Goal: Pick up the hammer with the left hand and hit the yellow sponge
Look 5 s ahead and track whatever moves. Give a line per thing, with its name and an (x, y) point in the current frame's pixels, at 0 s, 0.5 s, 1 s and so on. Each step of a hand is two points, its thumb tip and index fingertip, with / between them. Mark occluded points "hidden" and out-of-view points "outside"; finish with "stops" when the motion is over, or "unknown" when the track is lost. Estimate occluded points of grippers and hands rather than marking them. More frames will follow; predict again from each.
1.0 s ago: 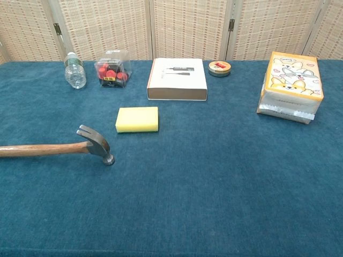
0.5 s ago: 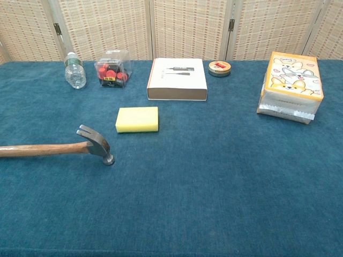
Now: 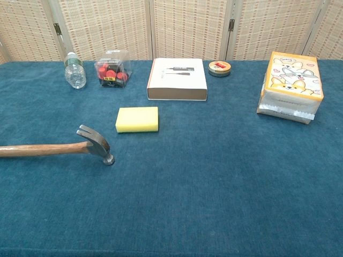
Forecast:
claw hammer with wooden handle: (55, 149) (55, 149) (55, 149) (55, 149) (55, 149) (55, 149) (55, 149) (55, 149) (55, 149) (55, 147) (59, 119)
left robot hand: outside outside (0, 142)/(19, 100) (22, 158)/(51, 124) (45, 158)/(68, 136) (53, 160)/(73, 143) (57, 160)/(75, 147) (58, 157)/(73, 150) (59, 155)/(71, 153) (59, 153)/(69, 154) (66, 126)/(75, 127)

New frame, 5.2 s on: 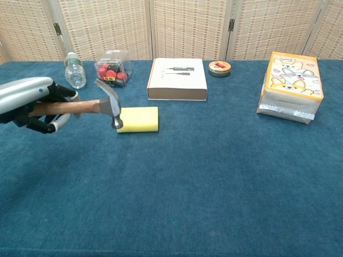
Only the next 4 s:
claw hammer with wooden handle: (61, 108) (78, 82) (76, 87) (81, 89) (84, 96) (83, 91) (85, 116) (75, 139) (84, 133)
left robot hand: (69, 115)/(78, 116) (91, 90)/(99, 92) (96, 95)/(101, 97) (102, 97)/(106, 99) (104, 104)/(109, 105) (99, 98)/(105, 100) (91, 124)/(103, 118) (79, 147)/(109, 111) (76, 141)/(92, 96)

